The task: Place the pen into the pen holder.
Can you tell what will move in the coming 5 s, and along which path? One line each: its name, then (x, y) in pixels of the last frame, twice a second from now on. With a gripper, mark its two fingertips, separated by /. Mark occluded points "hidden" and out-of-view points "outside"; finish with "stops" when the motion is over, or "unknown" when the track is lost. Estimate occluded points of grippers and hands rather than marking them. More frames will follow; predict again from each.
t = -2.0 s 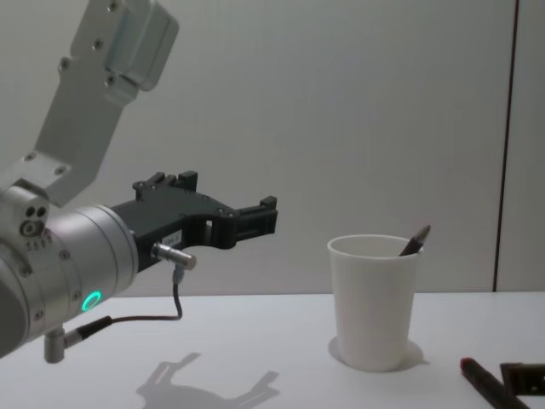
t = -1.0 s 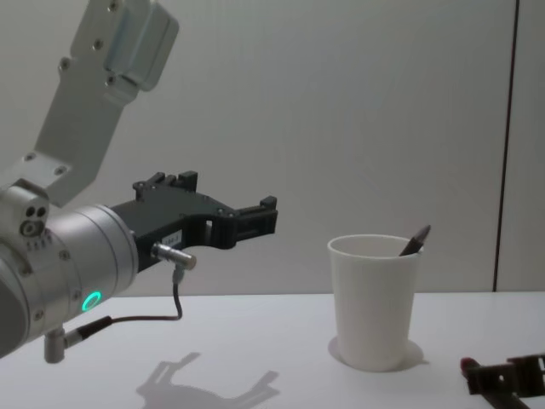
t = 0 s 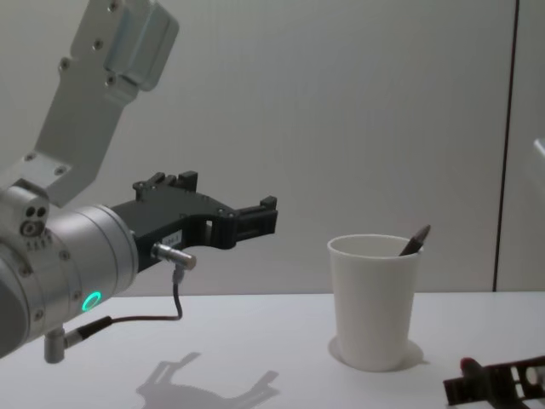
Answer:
right gripper: (449, 392)/(486, 377) (448, 399)/(486, 383) (451, 400)/(489, 385) (456, 401)/(492, 387) (462, 398)/(494, 384) (468, 394)/(493, 382) (470, 393)/(493, 381) (471, 391)/(492, 381) (473, 390)/(491, 381) stops

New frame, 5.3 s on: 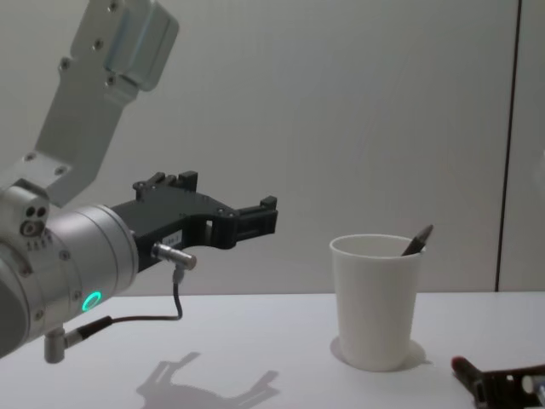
black marker with red ends: (500, 405) (496, 340) (493, 275) (494, 181) (469, 134) (437, 101) (410, 123) (383, 145) (361, 165) (353, 180) (365, 251)
right gripper: (479, 389)/(490, 381) (472, 321)/(485, 313) (465, 252)/(480, 245) (466, 157)/(483, 149) (442, 111)/(462, 101) (412, 78)/(435, 67) (387, 100)/(408, 90) (361, 122)/(382, 112) (338, 143)/(358, 133) (331, 158)/(350, 149) (321, 168)/(352, 156)

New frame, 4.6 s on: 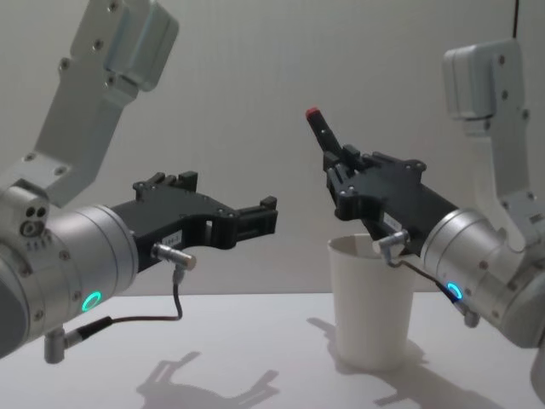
black marker with red ends: (352, 183) (369, 268) (368, 271) stops
right gripper: (330, 161)/(349, 152) (319, 170)/(353, 158) (309, 171)/(364, 152) (317, 159)/(388, 139) (355, 128)/(428, 115) (405, 109)/(482, 102) (427, 140)/(503, 131) (462, 202)/(540, 190) (469, 214)/(543, 202) (473, 223)/(543, 211) (473, 223)/(543, 211)

